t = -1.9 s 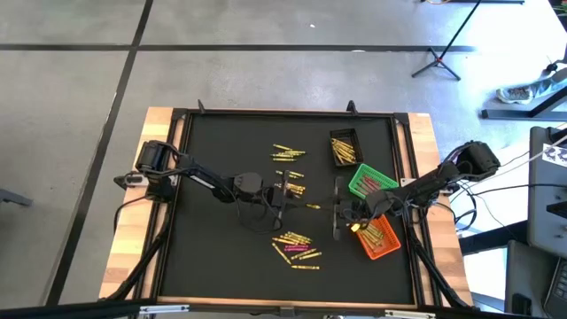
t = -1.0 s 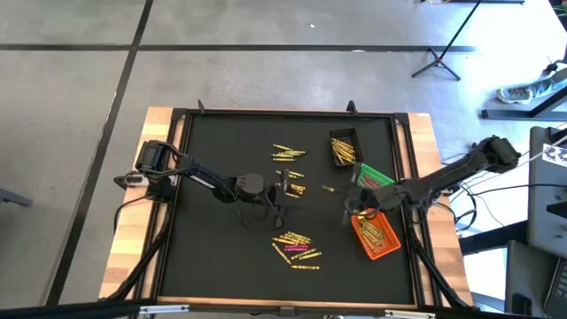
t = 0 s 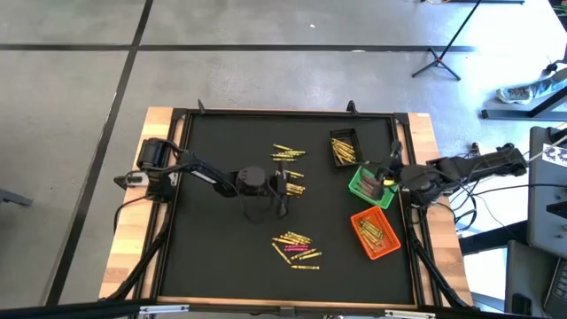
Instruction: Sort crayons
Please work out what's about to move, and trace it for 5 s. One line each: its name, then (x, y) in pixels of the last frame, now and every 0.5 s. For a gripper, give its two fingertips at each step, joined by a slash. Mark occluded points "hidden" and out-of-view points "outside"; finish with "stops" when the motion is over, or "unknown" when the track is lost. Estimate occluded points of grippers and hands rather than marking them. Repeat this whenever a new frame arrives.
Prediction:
yellow crayon: (362, 164) (356, 160) (346, 153) (339, 148) stops
yellow crayon: (283, 147) (283, 147) (283, 147) (283, 147) (283, 147) (283, 147) (283, 147) (283, 147) (283, 147) (283, 147) (286, 158)
left gripper: (304, 182)/(302, 194) (303, 177)/(302, 190) (303, 177)/(302, 190) (302, 178)/(301, 191) (300, 179)/(299, 191) (296, 172)/(295, 184) (292, 159)/(290, 171) (289, 147)/(285, 158) (284, 143)/(282, 151) (279, 144)/(278, 148) (282, 156)/(281, 159)
right gripper: (364, 166)/(365, 162) (359, 162)/(360, 159) (347, 155)/(348, 152) (340, 150)/(341, 146) (338, 151)/(340, 144) (338, 156)/(339, 148) (338, 163)/(338, 154) (338, 171)/(338, 161) stops

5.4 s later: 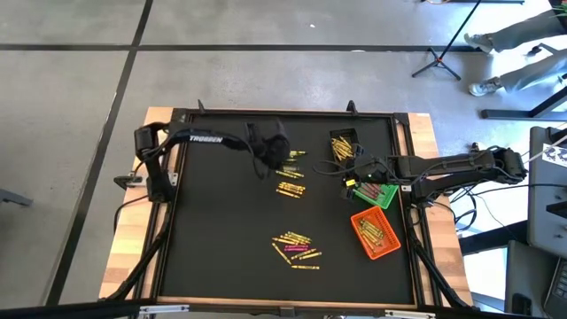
yellow crayon: (289, 167) (312, 191) (308, 178) (310, 178) (323, 189) (344, 207) (365, 225) (367, 227) (369, 230) stops
left gripper: (284, 165)/(283, 168) (306, 189)/(305, 192) (305, 177)/(305, 181) (305, 177)/(305, 181) (305, 177)/(305, 182) (305, 176)/(304, 184) (304, 175)/(303, 186) (299, 167)/(298, 178) (294, 159)/(292, 169) (294, 152)/(292, 162) (299, 150)/(297, 159)
right gripper: (338, 174)/(338, 164) (334, 174)/(334, 164) (318, 180)/(318, 169) (314, 181)/(314, 173) (325, 192)/(325, 186) (345, 210)/(345, 205) (366, 228)/(365, 224) (360, 217)/(361, 212) (355, 207)/(358, 199) (351, 200)/(354, 191) (349, 198)/(353, 190)

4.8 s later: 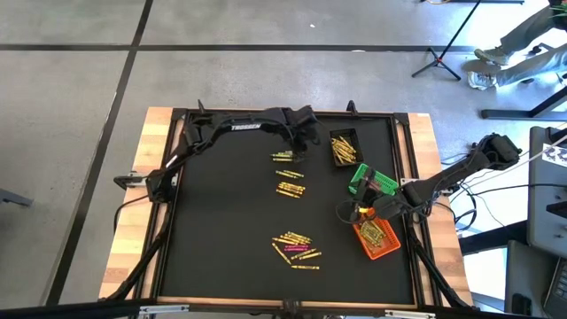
left gripper: (299, 150)/(297, 159) (299, 150)/(298, 159) (292, 150)/(290, 159) (287, 151)/(285, 161) (285, 152)/(283, 161) (286, 152)/(284, 160) (287, 152)/(286, 157) (287, 153)/(285, 159) (280, 156)/(279, 162) (276, 160)/(274, 167) (274, 166)/(272, 174)
right gripper: (349, 198)/(353, 190) (349, 198)/(353, 190) (349, 198)/(353, 190) (349, 198)/(353, 190) (349, 198)/(353, 190) (349, 198)/(353, 190) (349, 198)/(353, 190) (349, 198)/(352, 189) (335, 179)/(337, 170) (316, 163)/(317, 154) (304, 158)/(304, 150)

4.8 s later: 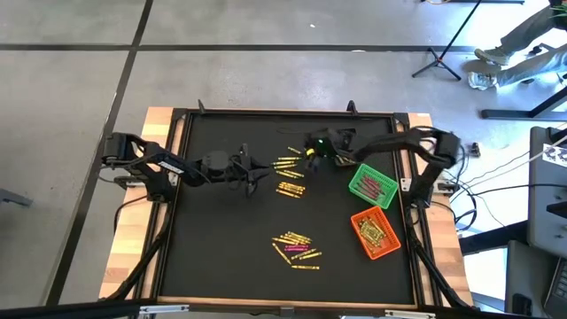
yellow crayon: (297, 152) (298, 154) (299, 151) (302, 153) (315, 170) (344, 202) (368, 227) stops
right gripper: (305, 159)/(305, 150) (303, 158)/(303, 152) (304, 155)/(305, 151) (307, 156)/(308, 152) (322, 172)/(322, 169) (352, 205)/(353, 201) (374, 229)/(375, 226) (375, 231)/(376, 224) (348, 201)/(350, 194) (321, 172)/(322, 165) (303, 165)/(303, 157)

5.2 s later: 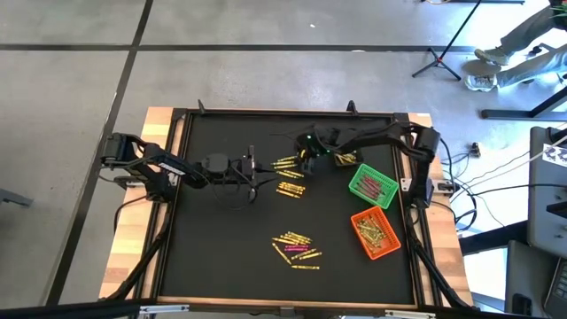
yellow crayon: (288, 159) (287, 159) (293, 157) (314, 173) (342, 202) (360, 216) (372, 225) stops
left gripper: (278, 172)/(278, 179) (278, 172)/(278, 179) (279, 172)/(279, 179) (278, 171)/(278, 178) (278, 170)/(278, 177) (277, 169)/(277, 176) (278, 168)/(278, 175) (277, 166)/(276, 174) (276, 162)/(274, 170) (280, 159)/(278, 167) (280, 159)/(279, 164)
right gripper: (296, 162)/(296, 154) (294, 160)/(294, 156) (300, 159)/(300, 156) (321, 176)/(322, 173) (350, 206)/(351, 202) (367, 220)/(368, 216) (377, 228)/(378, 223) (365, 220)/(367, 212) (350, 205)/(353, 197) (331, 187)/(334, 179) (328, 189)/(331, 181)

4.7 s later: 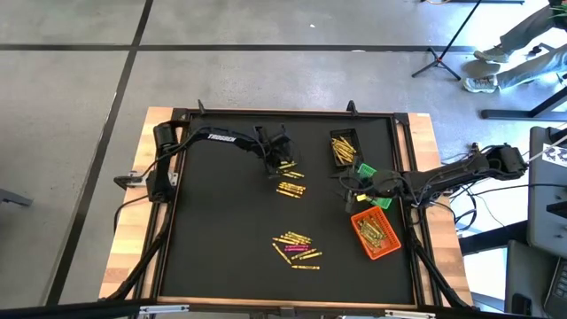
yellow crayon: (283, 163) (283, 161) (295, 161) (306, 176) (309, 183) (312, 185) (337, 196) (359, 215) (364, 224) (368, 228) (369, 229)
left gripper: (281, 160)/(279, 166) (280, 159)/(279, 163) (291, 160)/(290, 164) (303, 175)/(303, 178) (307, 182)/(307, 185) (307, 182)/(307, 189) (306, 179)/(305, 189) (305, 176)/(304, 187) (299, 173)/(298, 184) (288, 166)/(285, 176) (282, 164)/(279, 173)
right gripper: (331, 189)/(334, 181) (326, 189)/(329, 181) (324, 189)/(326, 181) (318, 192)/(319, 181) (314, 191)/(315, 181) (314, 188)/(315, 183) (338, 198)/(339, 194) (361, 217)/(362, 213) (365, 226)/(367, 220) (358, 216)/(360, 207) (356, 213)/(359, 204)

